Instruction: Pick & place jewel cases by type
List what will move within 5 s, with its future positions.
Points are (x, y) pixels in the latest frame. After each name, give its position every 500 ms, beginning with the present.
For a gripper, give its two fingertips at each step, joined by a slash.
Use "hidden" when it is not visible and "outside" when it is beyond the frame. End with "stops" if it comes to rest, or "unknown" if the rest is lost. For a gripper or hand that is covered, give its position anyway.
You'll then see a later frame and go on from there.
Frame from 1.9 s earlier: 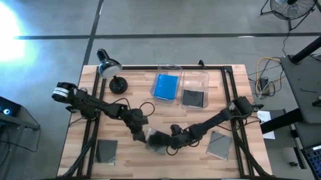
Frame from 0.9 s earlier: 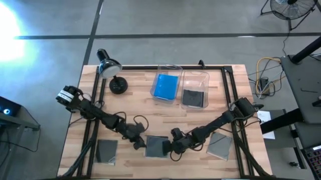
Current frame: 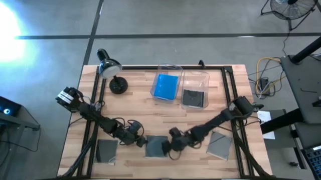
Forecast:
black jewel case: (156, 147) (156, 142) (156, 141) (155, 141) (155, 141) (155, 141) (155, 140) (154, 139) (153, 140) (154, 141) (175, 111)
robot's left gripper: (144, 139)/(148, 141) (144, 139)/(148, 141) (139, 129)/(143, 132) (145, 119)/(148, 122) (146, 127)/(149, 131) (143, 136)/(146, 140) (143, 141)/(146, 145) (144, 143)/(146, 146) (144, 143)/(146, 146) (144, 142)/(145, 146) (137, 131)/(138, 135)
robot's right gripper: (162, 145)/(167, 144) (161, 135)/(166, 133) (167, 142)/(173, 139) (165, 151)/(171, 151) (161, 156)/(166, 156) (159, 145)/(165, 146) (159, 141)/(164, 142) (156, 141)/(160, 142) (157, 143)/(158, 143) (158, 144)/(158, 144) (182, 110)/(182, 110)

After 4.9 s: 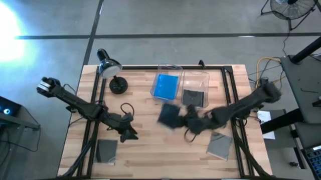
black jewel case: (169, 116) (200, 91) (198, 96) (195, 97) stops
black jewel case: (106, 152) (106, 152) (106, 152) (106, 152) (106, 152) (106, 152) (109, 150) (115, 145) (116, 144) (116, 144) (125, 148)
robot's left gripper: (137, 134)/(138, 138) (135, 130)/(136, 134) (127, 128)/(130, 132) (120, 128)/(124, 132) (108, 142)/(107, 149) (115, 134)/(114, 141) (123, 128)/(123, 135) (120, 118)/(124, 124) (104, 129)/(106, 135) (104, 135)/(106, 140) (115, 136)/(118, 140)
robot's right gripper: (172, 120)/(173, 120) (203, 94)/(203, 94) (201, 99)/(201, 99) (212, 89)/(221, 88) (197, 104)/(206, 100) (185, 116)/(193, 111) (183, 116)/(191, 112) (183, 119)/(191, 117) (187, 132)/(191, 127) (191, 128)/(196, 123) (176, 140)/(182, 137)

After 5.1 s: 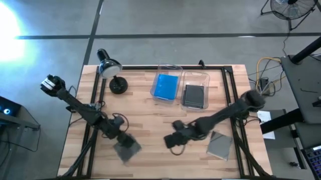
black jewel case: (127, 148) (133, 152) (140, 154) (146, 153) (144, 151) (140, 152) (140, 151) (140, 152) (171, 116) (184, 105) (192, 99)
robot's left gripper: (123, 134)/(126, 138) (114, 143)/(117, 147) (127, 151)/(131, 155) (132, 154)/(135, 157) (131, 155)/(133, 159) (129, 154)/(131, 159) (130, 154)/(132, 158) (132, 154)/(134, 158) (125, 149)/(126, 154) (129, 142)/(130, 146) (129, 143)/(130, 146)
robot's right gripper: (168, 142)/(174, 140) (154, 148)/(159, 146) (156, 154)/(161, 153) (156, 156)/(161, 156) (150, 149)/(155, 147) (144, 152)/(148, 149) (142, 150)/(147, 148) (146, 151)/(146, 151) (169, 120)/(169, 120) (203, 102)/(203, 102) (206, 95)/(211, 96)

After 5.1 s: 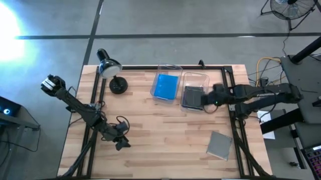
black jewel case: (220, 145) (220, 145) (220, 145) (217, 145) (214, 145) (199, 143) (180, 138) (180, 138) (180, 138) (176, 135) (172, 133)
robot's left gripper: (129, 142)/(130, 146) (131, 142)/(133, 145) (129, 145)/(131, 148) (130, 146)/(132, 149) (130, 145)/(132, 148) (133, 142)/(135, 145) (140, 134)/(142, 136) (153, 131)/(155, 134) (162, 134)/(164, 139) (163, 136)/(165, 141) (157, 138)/(158, 144)
robot's right gripper: (205, 100)/(210, 100) (216, 144)/(221, 142) (204, 144)/(208, 143) (212, 144)/(216, 144) (214, 143)/(217, 143) (187, 141)/(189, 141) (179, 136)/(182, 136) (185, 145)/(193, 146) (182, 140)/(191, 143) (177, 139)/(185, 141) (172, 133)/(179, 135)

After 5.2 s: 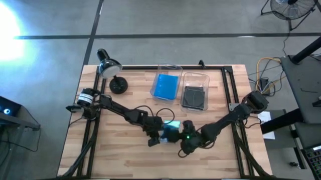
black jewel case: (170, 132) (169, 131) (168, 130) (175, 122) (187, 101) (194, 92) (194, 97) stops
robot's left gripper: (157, 138)/(158, 144) (158, 139)/(159, 144) (159, 135)/(160, 141) (152, 133)/(153, 139) (149, 128)/(151, 134) (154, 127)/(155, 132) (150, 122)/(150, 127) (152, 117)/(150, 123) (139, 106)/(134, 111) (127, 103)/(125, 107) (129, 108)/(127, 111)
robot's right gripper: (169, 133)/(176, 134) (168, 134)/(172, 135) (171, 134)/(172, 134) (180, 126)/(180, 126) (207, 96)/(207, 96) (198, 95)/(200, 96) (198, 94)/(203, 92) (192, 106)/(193, 101) (181, 119)/(180, 115) (194, 98)/(196, 95) (198, 102)/(199, 100)

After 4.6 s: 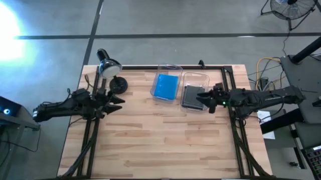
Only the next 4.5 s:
robot's right gripper: (195, 98)/(197, 95) (198, 104)/(199, 102) (200, 103)/(201, 101) (206, 99)/(205, 97) (206, 101)/(204, 99) (206, 101)/(204, 101) (206, 107)/(204, 107) stops

